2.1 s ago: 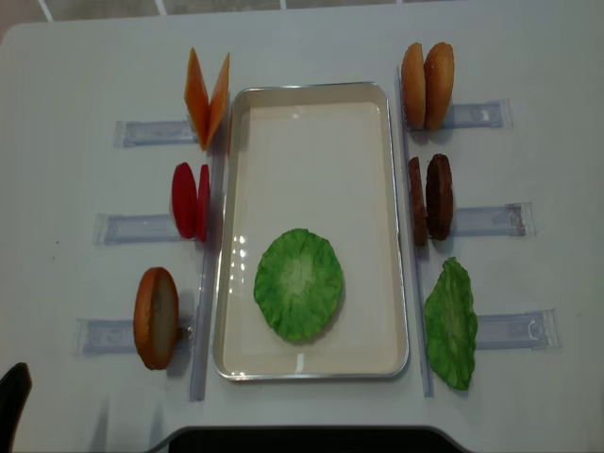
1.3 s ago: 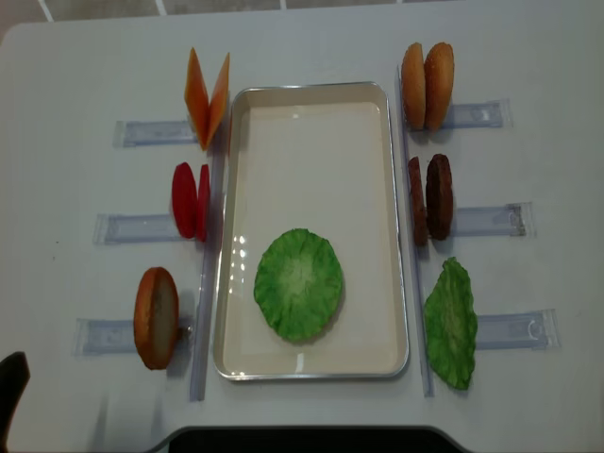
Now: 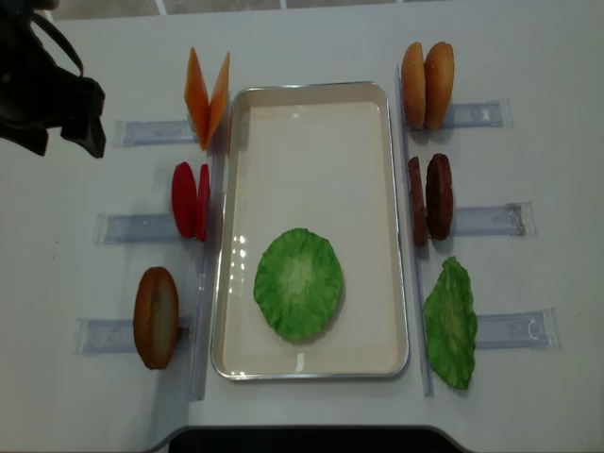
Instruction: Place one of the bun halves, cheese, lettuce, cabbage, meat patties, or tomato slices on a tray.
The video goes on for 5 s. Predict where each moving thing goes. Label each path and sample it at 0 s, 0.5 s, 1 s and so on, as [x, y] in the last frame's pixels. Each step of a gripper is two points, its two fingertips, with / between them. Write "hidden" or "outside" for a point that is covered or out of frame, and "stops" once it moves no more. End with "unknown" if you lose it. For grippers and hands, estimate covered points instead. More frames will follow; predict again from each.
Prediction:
red tomato slice: [203, 202] [203, 202] [203, 202] [203, 202] [203, 202] [203, 202] [203, 202] [203, 202] [204, 191] [207, 171] [244, 252]
black robot gripper: [43, 155]/[100, 158] [57, 163]/[111, 166] [71, 164]/[126, 158] [133, 178]/[187, 174] [169, 180]/[222, 182] [185, 185]/[236, 188] [191, 192]/[234, 196] [194, 198]/[222, 202] [197, 191]/[213, 193] [199, 173]/[208, 171] [234, 255]/[239, 249]

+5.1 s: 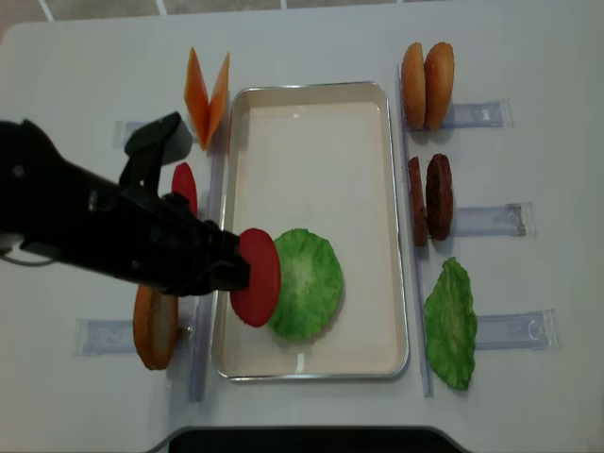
red tomato slice: [255, 277] [288, 278] [307, 279] [312, 281] [307, 282] [303, 284] stops
black robot gripper: [244, 280]/[249, 274] [277, 282]/[281, 277] [295, 282]/[300, 277] [299, 284]/[304, 279] [287, 288]/[300, 282] [243, 270]/[265, 264] [178, 230]/[201, 226] [106, 245]/[130, 240] [35, 311]/[71, 308] [6, 378]/[69, 375] [1, 383]/[50, 377]

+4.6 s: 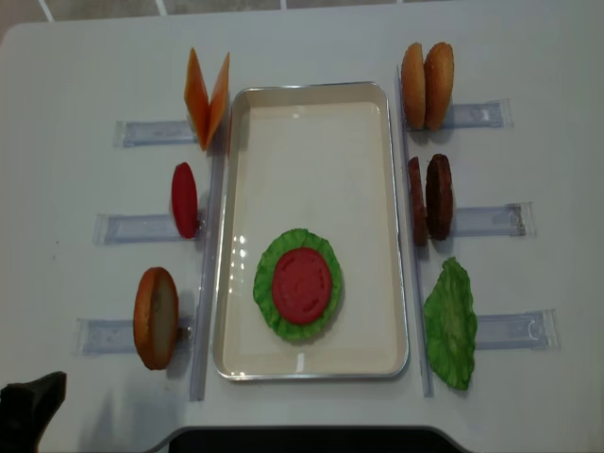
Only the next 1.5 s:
black robot gripper: [8, 387]/[64, 374] [0, 382]/[47, 377] [0, 381]/[38, 376] [0, 379]/[32, 375]

